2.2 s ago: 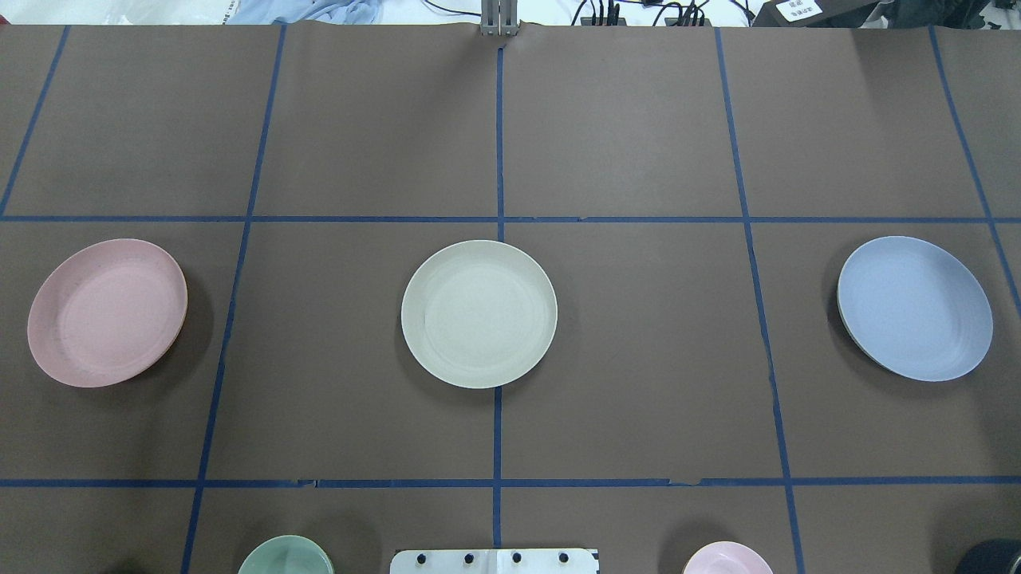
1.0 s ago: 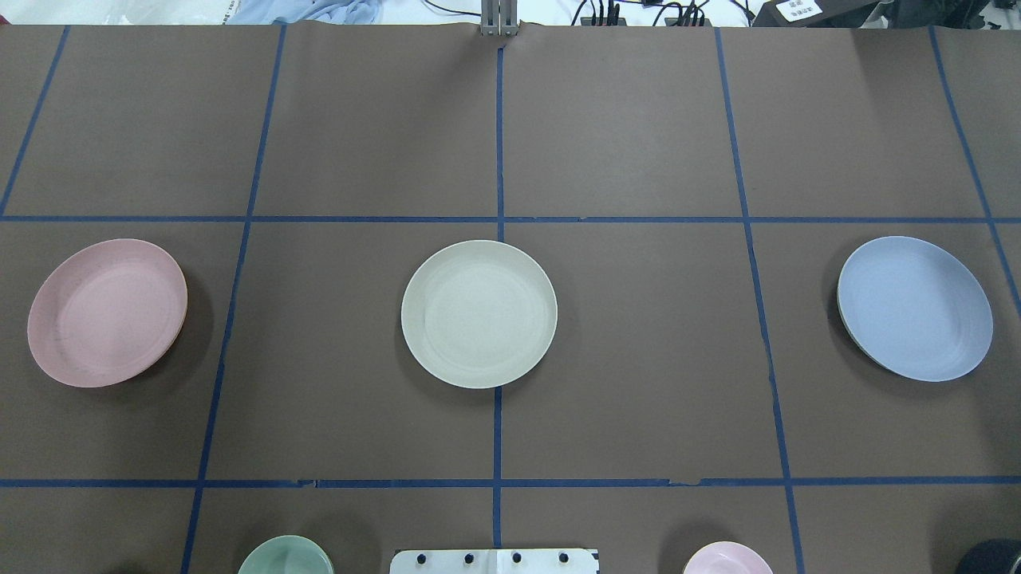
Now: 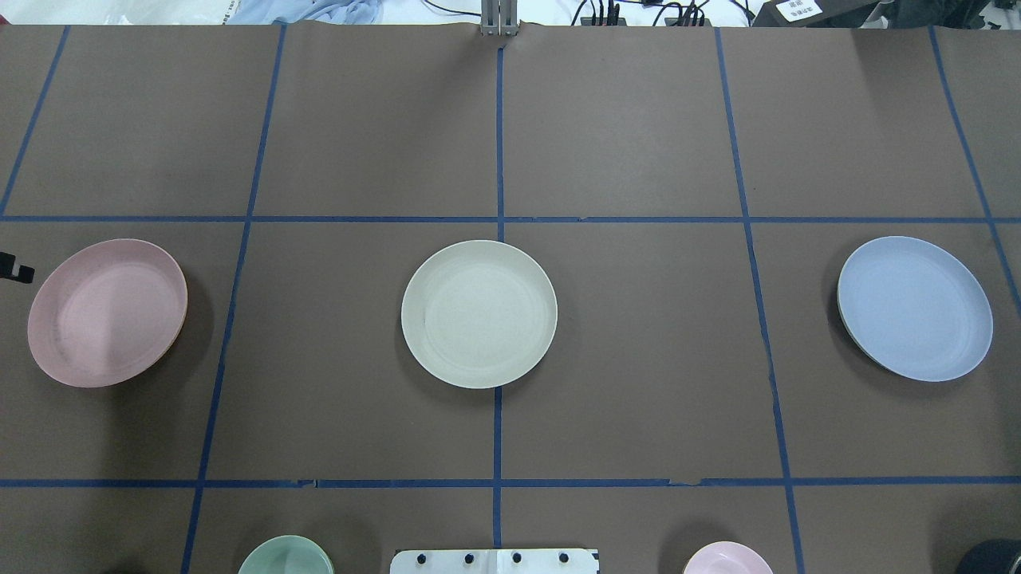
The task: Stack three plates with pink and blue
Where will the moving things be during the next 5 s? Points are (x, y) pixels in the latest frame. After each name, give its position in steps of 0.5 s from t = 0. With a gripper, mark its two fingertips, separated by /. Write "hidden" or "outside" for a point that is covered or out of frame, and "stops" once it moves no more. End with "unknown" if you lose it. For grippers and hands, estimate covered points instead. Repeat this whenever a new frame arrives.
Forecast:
pink plate: (107, 312) (109, 312) (110, 312) (112, 312) (112, 314) (114, 318) (121, 298) (148, 236) (204, 202) (229, 200) (235, 201)
robot's left gripper: outside/(28, 274) (10, 305)/(56, 307) (37, 311)/(44, 311) (36, 311)/(46, 312) (38, 312)/(52, 313) (44, 313)/(46, 313) (40, 292)/(41, 292) (58, 236)/(60, 236) (111, 209)/(113, 208) (142, 213)/(144, 213) (143, 214)/(146, 213)
robot's right gripper: outside outside outside outside outside outside outside (1006, 238)/outside (950, 263)/(999, 261) (952, 289)/(997, 287) (961, 297)/(977, 296)

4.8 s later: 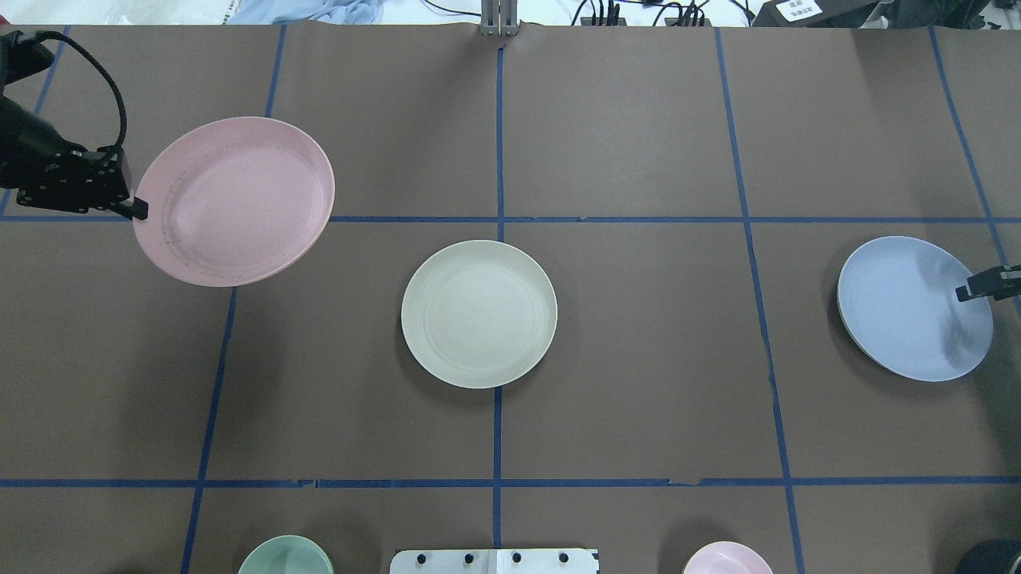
pink plate: (233, 201) (249, 206) (345, 240) (442, 275) (478, 313) (479, 313) (479, 312) (479, 312) (479, 312) hidden (479, 312)
blue plate: (914, 308) (906, 300) (905, 265) (903, 231) (889, 199) (859, 186) (737, 164) (591, 235) (497, 305) (473, 314) (480, 295)
robot's left gripper: (143, 214)/(145, 213) (149, 214)/(151, 213) (257, 247)/(259, 246) (366, 289)/(368, 288) (397, 328)/(400, 327) (387, 328)/(417, 317) (324, 272)/(381, 253) (230, 253)/(293, 246) (143, 237)/(207, 239) (53, 214)/(119, 224) (39, 213)/(105, 224)
robot's right gripper: (955, 295)/(991, 293) (961, 296)/(964, 296) (974, 265)/(976, 265) (975, 227)/(976, 227) (960, 202)/(962, 203) (939, 194)/(941, 194) (808, 171)/(810, 171) (664, 237)/(666, 238) (572, 308)/(575, 309) (548, 309)/(550, 309) (555, 290)/(558, 290)

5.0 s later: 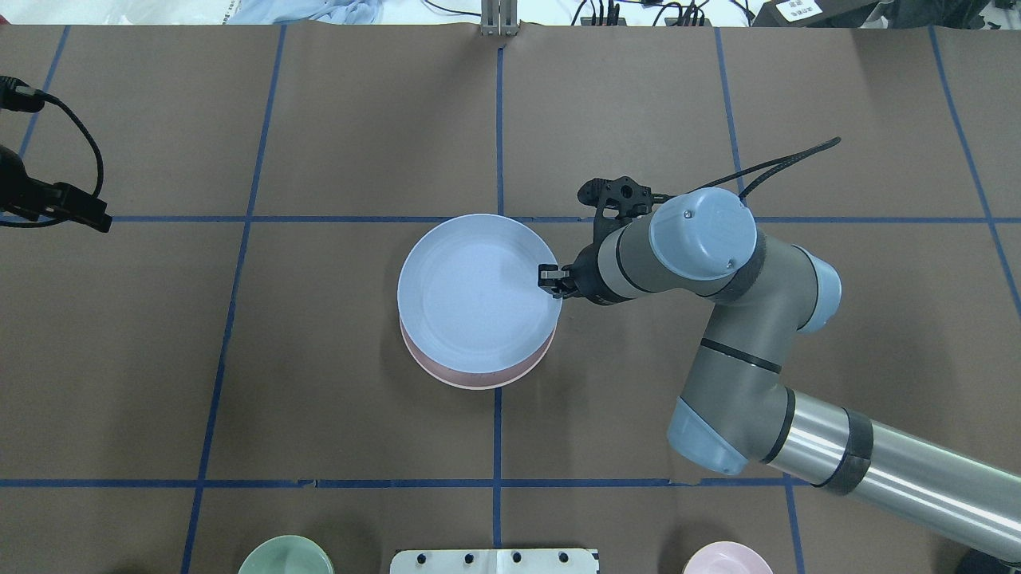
robot's left gripper: (39, 213)/(105, 224) (36, 213)/(101, 224) outside/(36, 199) outside outside outside outside outside outside stops
robot's right gripper: (556, 290)/(558, 290) (548, 286)/(582, 290) (624, 229)/(684, 240) (790, 220)/(852, 211) (958, 227)/(1014, 209) (1017, 242)/outside outside outside outside stops

